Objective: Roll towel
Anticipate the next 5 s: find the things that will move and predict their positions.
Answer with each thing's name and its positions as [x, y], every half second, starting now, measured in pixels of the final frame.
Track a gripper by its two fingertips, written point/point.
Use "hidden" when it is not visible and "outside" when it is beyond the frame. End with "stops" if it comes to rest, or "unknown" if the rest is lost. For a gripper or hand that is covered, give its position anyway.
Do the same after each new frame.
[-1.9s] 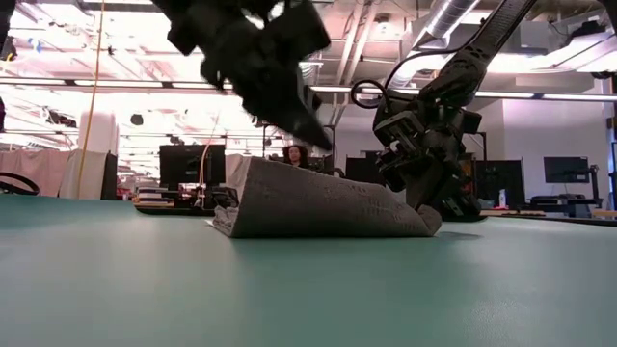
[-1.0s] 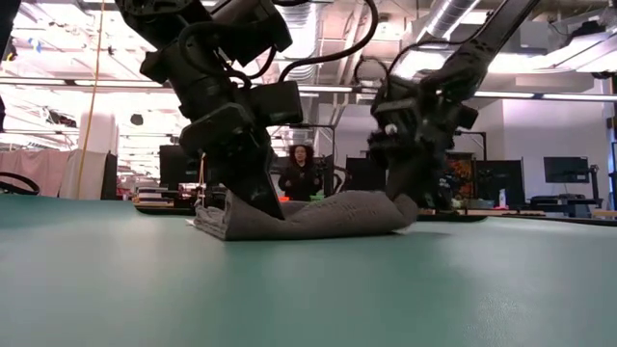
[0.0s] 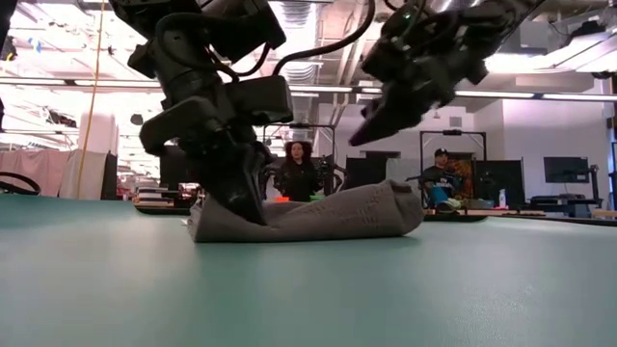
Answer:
gray towel: [308, 216] [303, 215] [298, 214] [280, 212] [276, 212] [270, 212] [268, 212] [268, 212] [263, 216] [264, 214] [266, 211]
robot's left gripper: [264, 222]/[264, 222] [242, 230]/[242, 230] [231, 231]/[231, 231] [227, 207]/[227, 207] [257, 155]/[257, 155] [214, 209]/[214, 209] [211, 212]/[211, 212] [210, 213]/[210, 213] stops
robot's right gripper: [356, 138]/[350, 143] [317, 192]/[317, 192] [342, 216]/[342, 216] [365, 229]/[365, 229] [363, 229]/[363, 229] [364, 230]/[364, 230] [347, 160]/[347, 160] [363, 107]/[339, 122] [342, 178]/[329, 195] [341, 201]/[331, 206] [345, 210]/[342, 210]

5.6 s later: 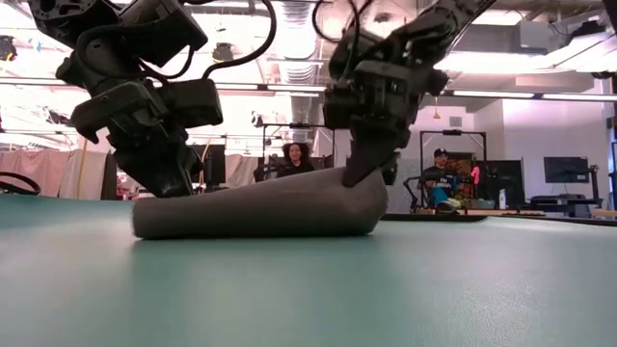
gray towel: [268, 207] [264, 206] [260, 205] [264, 204] [258, 209] [245, 202] [241, 203] [242, 209] [243, 215] stops
robot's left gripper: [193, 217]/[193, 217] [209, 188]/[209, 188] [233, 163]/[233, 163] [222, 235]/[222, 235] [221, 248]/[221, 248] [219, 206]/[219, 206] [235, 84]/[235, 84] [251, 145]/[251, 145] [216, 201]/[216, 201] [196, 224]/[196, 224] [193, 226]/[193, 226]
robot's right gripper: [346, 184]/[346, 186] [320, 168]/[321, 170] [324, 175]/[324, 177] [324, 167]/[324, 169] [332, 203]/[333, 205] [333, 238]/[334, 240] [330, 240]/[331, 241] [324, 240]/[325, 241] [323, 240]/[324, 241] [325, 209]/[329, 216] [346, 137]/[338, 149]

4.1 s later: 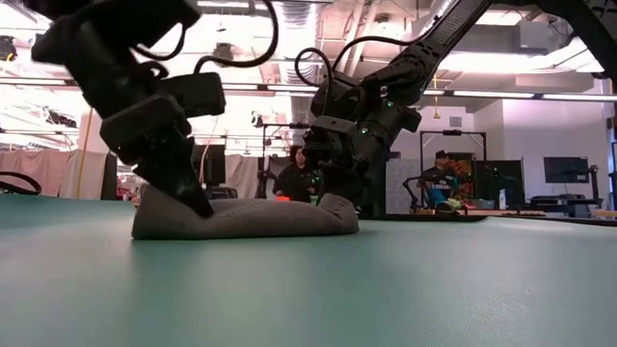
gray towel: [243, 216] [244, 215] [244, 214] [243, 214] [239, 217] [231, 213] [230, 211] [233, 215] [283, 208] [292, 204] [285, 205]
robot's left gripper: [210, 211]/[210, 211] [194, 225]/[194, 225] [193, 227]/[193, 227] [189, 231]/[189, 231] [188, 231]/[188, 231] [202, 205]/[202, 205] [243, 144]/[243, 144] [227, 198]/[227, 198] [229, 219]/[229, 219] [222, 208]/[222, 208] [219, 194]/[219, 194]
robot's right gripper: [323, 240]/[324, 241] [331, 198]/[336, 206] [359, 125]/[342, 134] [349, 157]/[317, 147] [357, 222]/[323, 211] [347, 246]/[335, 238] [347, 244]/[345, 243] [348, 245]/[346, 244] [389, 201]/[386, 202] [390, 187]/[389, 189] [368, 190]/[369, 192]

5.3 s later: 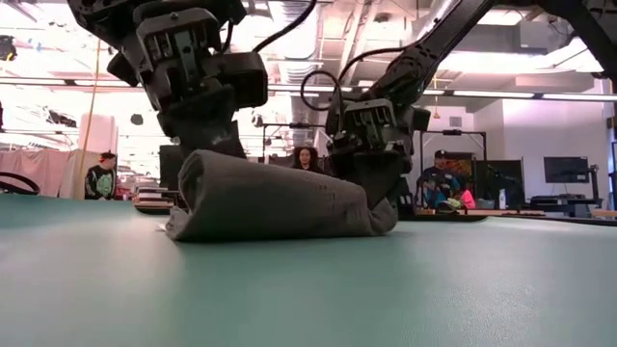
gray towel: [275, 200] [275, 200] [277, 204] [269, 201] [259, 204] [254, 204] [248, 203] [241, 202] [261, 198] [287, 194] [273, 193]
robot's left gripper: [253, 165]/[253, 165] [256, 156]/[256, 156] [264, 200]/[264, 200] [260, 213]/[260, 213] [261, 204]/[261, 204] [260, 199]/[260, 199] [283, 181]/[283, 181] [272, 162]/[272, 162] [292, 230]/[292, 230] [328, 234]/[328, 234] [321, 210]/[321, 210]
robot's right gripper: [365, 212]/[366, 215] [366, 209]/[367, 212] [365, 192]/[365, 195] [351, 200]/[352, 202] [324, 200]/[325, 202] [315, 200]/[316, 202] [311, 214]/[312, 216] [319, 215]/[320, 217] [335, 212]/[336, 214] [352, 214]/[353, 216] [343, 225]/[344, 226]

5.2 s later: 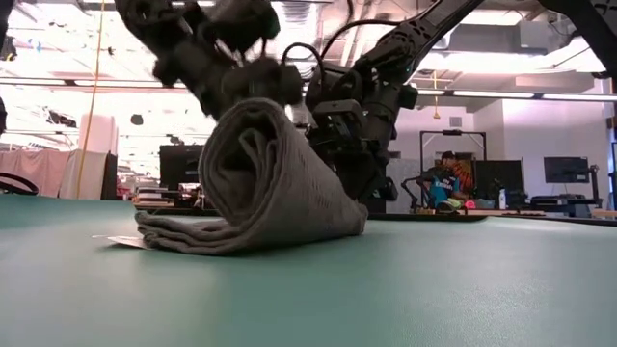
gray towel: [259, 193] [254, 194] [250, 197] [243, 203] [235, 208] [230, 209] [221, 211] [217, 212] [213, 212] [210, 213] [240, 206]
robot's left gripper: [308, 175]/[308, 175] [321, 106]/[321, 106] [314, 130]/[314, 130] [268, 188]/[268, 188] [247, 197]/[247, 197] [236, 201]/[236, 201] [208, 217]/[208, 217] [179, 240]/[179, 240] [167, 247]/[167, 247] [170, 244]/[170, 244] [187, 234]/[187, 234]
robot's right gripper: [341, 226]/[342, 227] [339, 226]/[341, 228] [338, 226]/[340, 228] [339, 227]/[340, 228] [320, 188]/[323, 197] [294, 145]/[294, 158] [278, 160]/[278, 161] [317, 150]/[290, 155] [322, 189]/[287, 177] [313, 225]/[304, 221] [383, 186]/[378, 190]

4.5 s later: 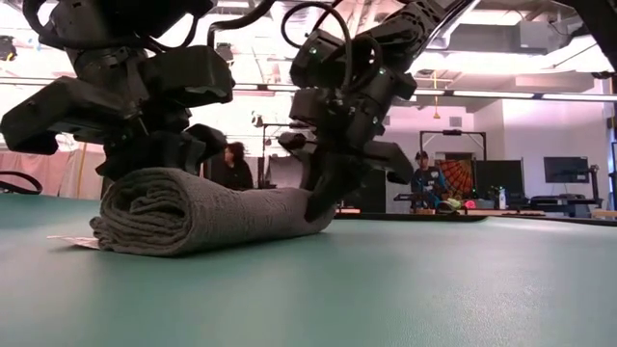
gray towel: [210, 213] [240, 206] [261, 199] [246, 196] [224, 197] [202, 194] [191, 191] [179, 188] [178, 195] [176, 212] [159, 212]
robot's left gripper: [170, 244]/[170, 244] [187, 234]/[187, 234] [198, 225]/[198, 225] [195, 223]/[195, 223] [181, 222]/[181, 222] [177, 221]/[177, 221] [180, 103]/[180, 103] [244, 50]/[244, 50] [183, 158]/[183, 158] [110, 214]/[110, 214] [79, 231]/[79, 231]
robot's right gripper: [313, 225]/[304, 221] [383, 186]/[378, 190] [374, 210]/[372, 214] [339, 189]/[337, 194] [313, 180]/[312, 186] [286, 219]/[287, 223] [291, 230]/[292, 234] [282, 231]/[284, 235] [280, 231]/[282, 235] [283, 233]/[284, 237] [291, 191]/[295, 206]

